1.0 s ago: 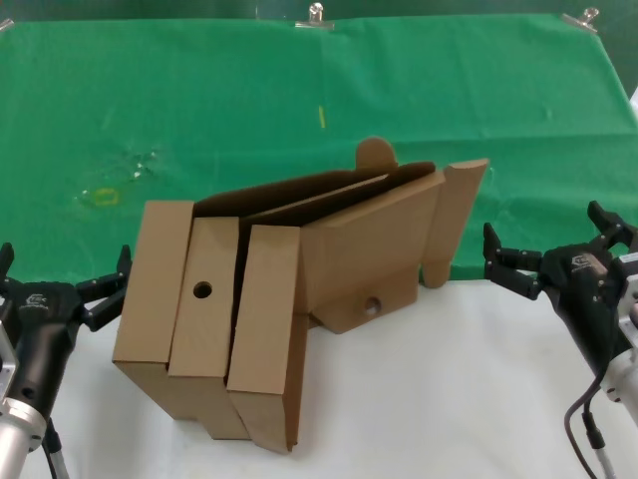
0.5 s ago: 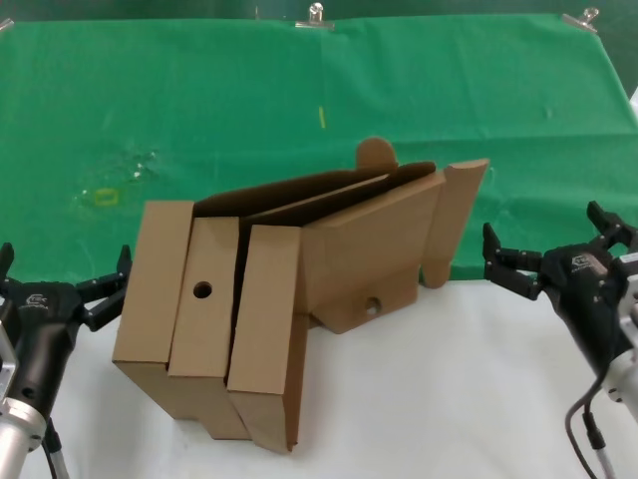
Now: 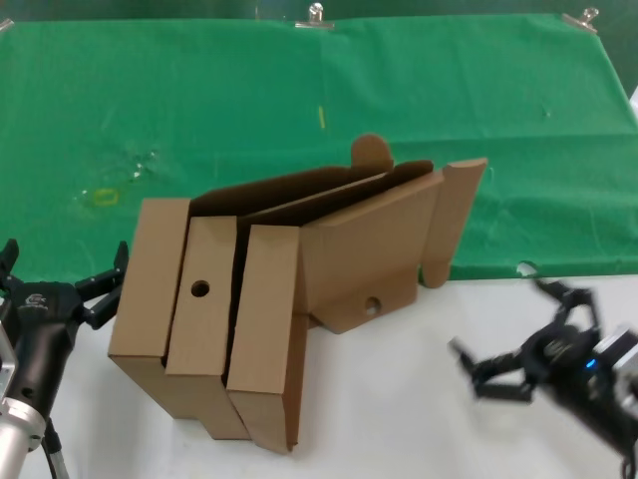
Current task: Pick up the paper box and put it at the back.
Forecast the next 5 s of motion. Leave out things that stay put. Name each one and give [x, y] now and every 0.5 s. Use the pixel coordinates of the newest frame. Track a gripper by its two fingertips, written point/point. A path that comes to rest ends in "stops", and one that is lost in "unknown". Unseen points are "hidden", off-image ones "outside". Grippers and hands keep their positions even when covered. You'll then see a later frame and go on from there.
brown cardboard box with open lid: [334, 284] [334, 284] [334, 284] [334, 284] [334, 284] [343, 274] [522, 231] [618, 197] [588, 179] [554, 158] [534, 188]
brown cardboard box with rounded tab: [216, 271] [208, 262] stops
left gripper: [12, 241]/[124, 242] [29, 233]/[114, 235] [49, 230]/[96, 231] [70, 227]/[79, 227] stops
right gripper: [452, 342]/[533, 280] [334, 477]/[336, 377] [292, 472]/[304, 380] [249, 464]/[271, 383] [236, 425]/[261, 397] [261, 410]/[280, 401] [441, 347]/[458, 343] [550, 304]/[563, 302] [553, 290]/[561, 284] [551, 277]/[553, 268] [531, 283]/[533, 257]

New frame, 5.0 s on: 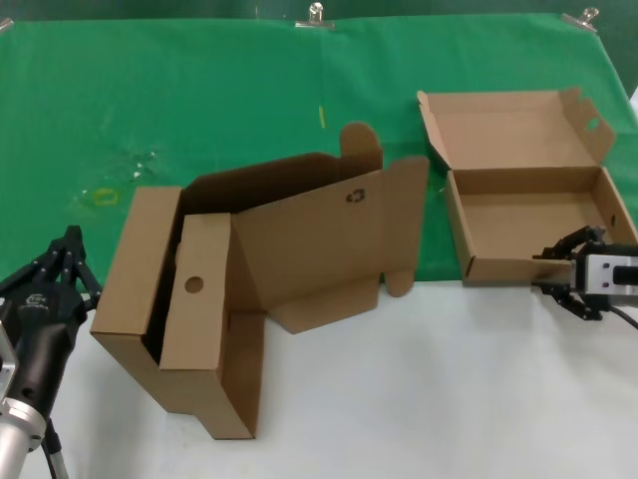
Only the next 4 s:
brown cardboard box with rounded tab: [205, 259] [205, 259] [207, 262] [210, 264] [212, 266] [216, 270] stops
left gripper: [71, 227]/[78, 227] [71, 227]/[78, 227] [54, 230]/[92, 231] [37, 234]/[107, 235] [21, 237]/[119, 239] [13, 242]/[123, 244] [7, 245]/[126, 247] stops
right gripper: [531, 283]/[533, 257] [536, 293]/[544, 228] [511, 282]/[541, 210] [485, 270]/[539, 193] [466, 257]/[540, 181] [471, 241]/[560, 189] [480, 228]/[582, 199] [485, 227]/[589, 206] [485, 227]/[589, 206]

